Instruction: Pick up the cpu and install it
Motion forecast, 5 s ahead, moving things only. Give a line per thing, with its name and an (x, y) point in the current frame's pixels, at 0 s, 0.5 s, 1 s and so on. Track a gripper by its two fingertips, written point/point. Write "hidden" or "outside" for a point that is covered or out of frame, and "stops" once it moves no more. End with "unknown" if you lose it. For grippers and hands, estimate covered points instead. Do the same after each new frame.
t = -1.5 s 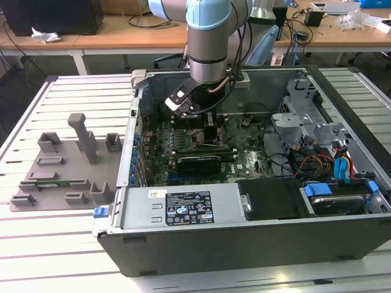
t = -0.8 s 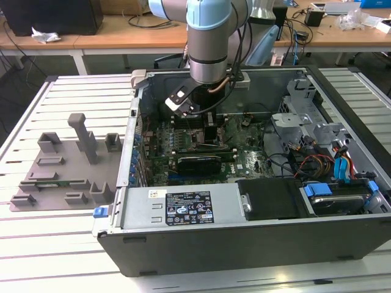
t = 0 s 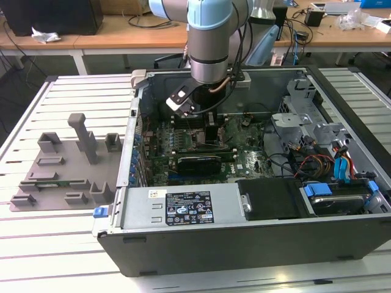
gripper: (209, 148)/(207, 134) (210, 144)/(207, 130) (210, 144)/(207, 130) (209, 142)/(208, 134) (209, 138)/(209, 138) stops

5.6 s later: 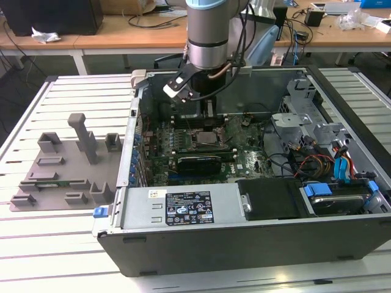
gripper: (208, 132)/(208, 132) (208, 123)/(208, 123) (208, 120)/(208, 120) (208, 120)/(208, 119) (208, 120)/(208, 119) (208, 119)/(208, 119) (208, 119)/(208, 119) (209, 119)/(209, 119) (216, 119)/(216, 118) (224, 118)/(224, 118) (232, 118)/(232, 118)

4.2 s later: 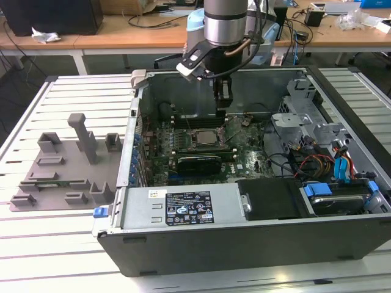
metal CPU socket retention frame: (232, 129) (232, 129) (232, 129) (232, 129) (232, 129) (232, 129) (232, 129) (230, 128) (226, 127) (221, 126) (216, 130)
gripper: (220, 118)/(220, 118) (227, 118)/(227, 118) (235, 118)/(235, 118) (243, 118)/(243, 118) (247, 122)/(247, 122) (247, 125)/(247, 125) (247, 125)/(247, 125) (243, 125)/(243, 125) (234, 126)/(234, 125) (229, 126)/(229, 126) (229, 126)/(229, 126)

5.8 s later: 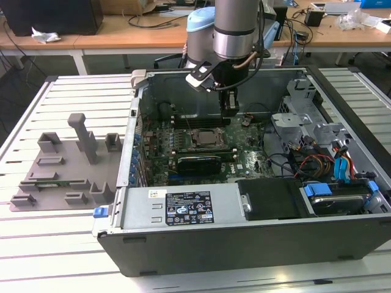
gripper: (225, 126)/(225, 126) (224, 126)/(224, 126) (219, 128)/(219, 128) (215, 131)/(215, 131) (211, 133)/(211, 133) stops

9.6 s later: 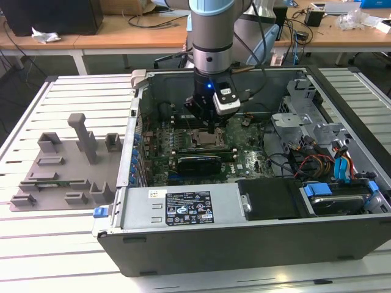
gripper: (212, 134)/(212, 134) (211, 135)/(211, 135) (203, 137)/(202, 137) (199, 137)/(199, 137) (198, 138)/(198, 138) stops

